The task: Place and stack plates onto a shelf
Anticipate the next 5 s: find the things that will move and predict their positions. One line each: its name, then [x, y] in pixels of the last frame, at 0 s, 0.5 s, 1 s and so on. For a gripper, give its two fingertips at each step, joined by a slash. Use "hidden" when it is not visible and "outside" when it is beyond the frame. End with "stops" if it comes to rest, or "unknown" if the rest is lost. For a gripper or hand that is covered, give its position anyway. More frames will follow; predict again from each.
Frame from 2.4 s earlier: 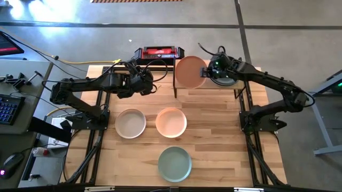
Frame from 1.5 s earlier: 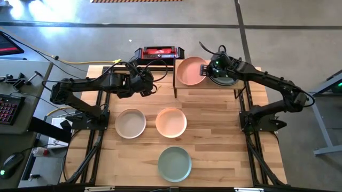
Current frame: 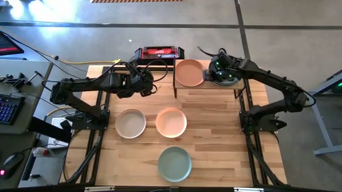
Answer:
robot's left gripper: [144, 69]/[147, 74] [145, 70]/[147, 74] [145, 69]/[147, 74] [145, 69]/[147, 74] [145, 69]/[147, 74] [145, 69]/[147, 74] [145, 69]/[147, 74] [145, 70]/[147, 74] [145, 70]/[147, 74] [144, 80]/[146, 84] [130, 86]/[133, 90]
robot's right gripper: [208, 78]/[211, 78] [207, 77]/[209, 77] [197, 80]/[200, 80] [199, 80]/[202, 80] [201, 80]/[203, 80] [194, 81]/[197, 81] [190, 92]/[193, 91] [190, 90]/[192, 90] [190, 89]/[193, 88] [188, 111]/[190, 110] [188, 118]/[191, 118]

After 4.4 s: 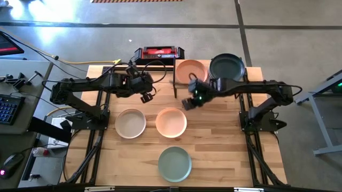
light peach plate: [171, 123] [171, 123] [171, 123] [171, 123] [171, 123] [171, 123] [171, 125] [177, 108] [184, 87] [190, 71] [192, 62]
robot's left gripper: [146, 78]/[148, 82] [132, 84]/[135, 88] [126, 91]/[129, 96] [127, 92]/[129, 96] [127, 92]/[129, 96] [128, 92]/[130, 96] [128, 92]/[130, 96] [128, 92]/[131, 96] [136, 98]/[138, 102] [138, 100]/[141, 103] [139, 99]/[142, 103]
robot's right gripper: [187, 107]/[189, 106] [188, 118]/[191, 117] [187, 122]/[189, 121] [184, 122]/[187, 122] [185, 120]/[187, 120] [185, 122]/[187, 121] [186, 122]/[186, 122] [186, 114]/[186, 114] [195, 87]/[195, 87] [206, 68]/[206, 68] [208, 64]/[208, 64]

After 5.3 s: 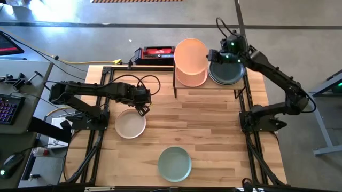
light peach plate: [191, 57] [191, 66] [192, 70] [192, 70] [191, 71] [191, 71] [191, 70] [192, 70] [191, 71] stops
robot's right gripper: [207, 57]/[207, 57] [205, 62]/[205, 62] [205, 65]/[205, 65] [206, 64]/[206, 64] [204, 66]/[204, 66] [204, 66]/[204, 66] [205, 65]/[205, 65] [205, 65]/[205, 65] [205, 65]/[206, 65] [203, 66]/[206, 66] [202, 72]/[205, 70]

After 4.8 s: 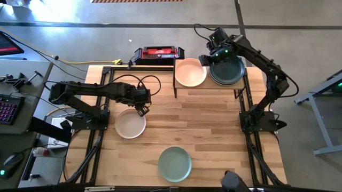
robot's left gripper: [139, 99]/[142, 103] [139, 99]/[142, 103] [139, 99]/[142, 103] [141, 99]/[144, 103] [145, 104]/[148, 108] [142, 120]/[145, 124] [136, 129]/[139, 132] [135, 135]/[138, 138] [134, 135]/[136, 138] [133, 135]/[135, 137] [134, 136]/[134, 136]
robot's right gripper: [202, 66]/[205, 65] [199, 89]/[201, 87] [193, 112]/[195, 109] [187, 124]/[189, 121] [187, 127]/[190, 125] [184, 134]/[187, 131] [182, 136]/[185, 133] stops

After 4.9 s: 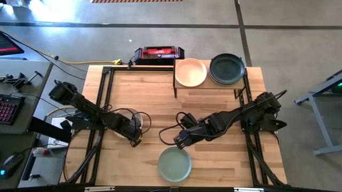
beige plate: [127, 123] [133, 121] [140, 116] [150, 107] [154, 103] [155, 102] [157, 101] [157, 101] [158, 101] [163, 89] [173, 69]
robot's left gripper: [134, 136]/[134, 136] [136, 136]/[136, 137] [134, 130]/[134, 131] [140, 121]/[140, 121] [143, 113]/[143, 113] [144, 113]/[144, 113] stops
robot's right gripper: [179, 135]/[182, 132] [177, 127]/[181, 125] [175, 110]/[180, 107] [171, 99]/[176, 98] [170, 97]/[175, 95] [171, 95]/[173, 94] [171, 94]/[171, 94] [171, 94]/[171, 94] [172, 93]/[172, 93] [177, 82]/[177, 82] [188, 63]/[188, 63]

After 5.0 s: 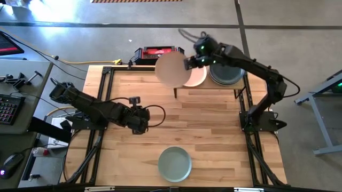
beige plate: [173, 69] [188, 63] [191, 68] [191, 70] stops
robot's left gripper: [145, 111]/[145, 115] [147, 110]/[148, 113] [151, 106]/[152, 110] stops
robot's right gripper: [188, 63]/[188, 63] [201, 58]/[201, 58] [204, 61]/[204, 61] [203, 64]/[203, 64] [201, 64]/[204, 63] [204, 69]/[207, 68] [203, 73]/[206, 71] [205, 72]/[208, 71] [202, 75]/[205, 73] [196, 77]/[199, 75] [199, 74]/[202, 72]

